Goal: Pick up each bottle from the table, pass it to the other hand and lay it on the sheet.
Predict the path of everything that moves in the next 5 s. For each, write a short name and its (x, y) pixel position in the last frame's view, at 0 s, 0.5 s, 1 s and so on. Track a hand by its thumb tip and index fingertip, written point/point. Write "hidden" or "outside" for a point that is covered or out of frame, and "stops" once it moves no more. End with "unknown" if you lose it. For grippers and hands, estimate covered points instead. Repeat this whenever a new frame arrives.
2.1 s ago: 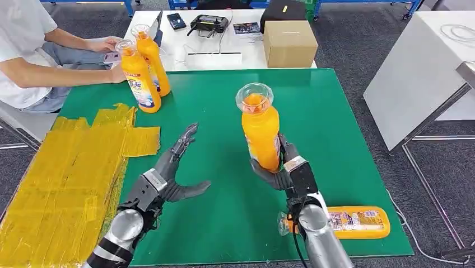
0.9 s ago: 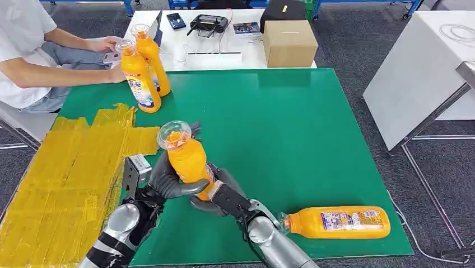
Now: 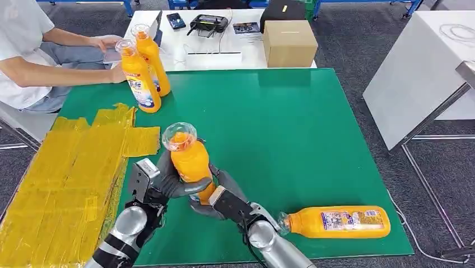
orange detergent bottle: (191, 164) (153, 158) (105, 150) (118, 160) (122, 156) (125, 152) (128, 153) (131, 154) stops
left robot hand: (211, 180)/(203, 141) (174, 170)/(168, 133) (128, 158)/(125, 124) (137, 171)/(141, 140) (144, 171)/(142, 138) (152, 169)/(143, 130) (161, 170)/(148, 125) (169, 171)/(153, 120) (171, 174)/(152, 120) (172, 179)/(150, 121) (173, 182)/(149, 122)
right robot hand: (191, 204)/(209, 164) (210, 192)/(239, 140) (236, 178)/(277, 113) (230, 177)/(267, 108) (223, 180)/(258, 109) (220, 182)/(253, 112) (221, 184)/(252, 115) (222, 186)/(251, 117) (245, 199)/(263, 137) (275, 215)/(279, 161) (302, 228)/(295, 181)
human hand on the left: (123, 65)/(131, 73) (123, 65)/(131, 73) (123, 65)/(131, 73) (123, 65)/(131, 73) (123, 65)/(131, 73) (123, 65)/(131, 73) (123, 65)/(131, 73) (123, 65)/(131, 73) (123, 64)/(131, 73) (122, 64)/(131, 73) (122, 74)/(128, 85)
human hand on the right: (105, 52)/(119, 42) (105, 52)/(119, 42) (105, 52)/(120, 42) (111, 50)/(121, 42) (115, 50)/(123, 41) (113, 50)/(122, 42) (108, 52)/(120, 43) (103, 53)/(118, 44) (104, 58)/(118, 48) (105, 64)/(118, 53) (107, 63)/(119, 53)

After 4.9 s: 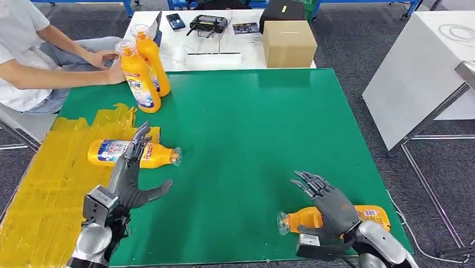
orange detergent bottle: (132, 154) (131, 159) (103, 146) (86, 91) (117, 49) (119, 48) (121, 47) (121, 49) (119, 51) stops
orange detergent bottle: (338, 223) (337, 217) (339, 214) (340, 215) (340, 214) (339, 212) (339, 210) (335, 205) (331, 200) (326, 194) (307, 194)
left robot hand: (172, 182)/(148, 122) (176, 182)/(152, 120) (177, 181)/(155, 119) (177, 181)/(156, 118) (178, 181)/(156, 118) (179, 181)/(157, 118) (180, 181)/(159, 118) (182, 180)/(161, 119) (184, 179)/(164, 118) (186, 178)/(166, 117) (188, 180)/(169, 120)
right robot hand: (298, 228)/(292, 181) (317, 229)/(307, 182) (333, 229)/(322, 185) (347, 232)/(335, 190) (355, 231)/(343, 193) (359, 228)/(350, 193) (363, 226)/(356, 193) (359, 223)/(353, 189) (353, 219)/(347, 184) (347, 213)/(343, 180) (329, 212)/(324, 179)
human hand on the left: (122, 63)/(131, 73) (122, 119)/(118, 133) (101, 140)/(99, 160) (94, 106)/(102, 120) (114, 80)/(119, 88) (90, 104)/(94, 114) (67, 128)/(70, 139) (67, 133)/(65, 147) (71, 134)/(65, 150) (70, 136)/(62, 152) (69, 135)/(60, 152)
human hand on the right: (106, 68)/(119, 56) (112, 43)/(122, 39) (114, 43)/(123, 35) (112, 44)/(121, 37) (109, 43)/(118, 37) (108, 38)/(116, 33) (106, 33)/(113, 28) (108, 30)/(115, 25) (109, 29)/(116, 24) (107, 31)/(114, 27) (106, 31)/(114, 27)

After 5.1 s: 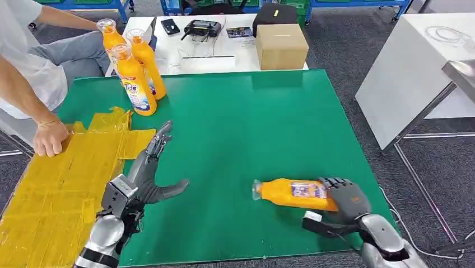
orange detergent bottle: (303, 194) (281, 151) (248, 149) (207, 181) (200, 182) (200, 180) (194, 174) (164, 161) (135, 148) (110, 139) (101, 144)
left robot hand: (189, 181)/(170, 121) (215, 204)/(209, 144) (217, 201)/(212, 138) (204, 189)/(196, 127) (205, 189)/(198, 129) (206, 187)/(201, 133) (201, 180)/(200, 146) (179, 171)/(178, 137) (157, 162)/(155, 129) (137, 155)/(135, 123) (127, 159)/(129, 128)
right robot hand: (324, 212)/(320, 178) (289, 180)/(303, 146) (253, 180)/(269, 146) (221, 209)/(225, 170) (213, 213)/(219, 174) (211, 211)/(219, 173) (214, 207)/(224, 168) (229, 199)/(252, 153) (243, 192)/(279, 138) (254, 185)/(301, 125) (250, 183)/(297, 121)
human hand on the left: (69, 135)/(60, 152) (71, 133)/(62, 148) (69, 131)/(60, 147) (69, 131)/(60, 147) (69, 131)/(61, 147) (69, 131)/(61, 147) (68, 131)/(60, 146) (67, 129)/(61, 145) (66, 128)/(62, 143) stops
human hand on the right: (106, 30)/(114, 27) (106, 28)/(114, 24) (106, 27)/(114, 21) (105, 25)/(112, 16) (106, 27)/(114, 22) (106, 27)/(114, 22) (106, 27)/(114, 22) (106, 28)/(113, 23) (106, 28)/(113, 24) (105, 26)/(113, 23) (103, 12)/(113, 18)

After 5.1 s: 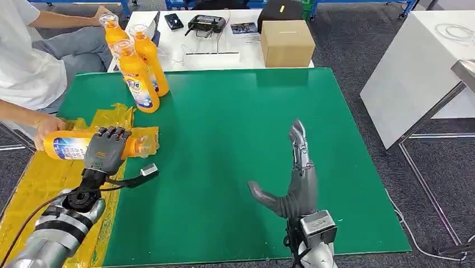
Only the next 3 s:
orange detergent bottle: (99, 145) (81, 164) (79, 167) (87, 165) (93, 163) stops
left robot hand: (125, 160)/(128, 130) (113, 172)/(112, 142) (114, 171)/(111, 142) (129, 164)/(122, 136) (143, 159)/(132, 132) (145, 160)/(135, 132) (155, 159)/(134, 114)
right robot hand: (249, 183)/(296, 121) (240, 184)/(281, 115) (232, 187)/(270, 118) (229, 189)/(265, 119) (227, 190)/(261, 121) (227, 190)/(261, 121) (231, 191)/(266, 124)
human hand on the left: (65, 125)/(60, 141) (65, 127)/(64, 141) (66, 127)/(65, 141) (67, 126)/(65, 141) (68, 125)/(65, 140) (70, 123)/(69, 135) (84, 143)/(80, 159)
human hand on the right: (102, 9)/(113, 17) (105, 24)/(114, 21) stops

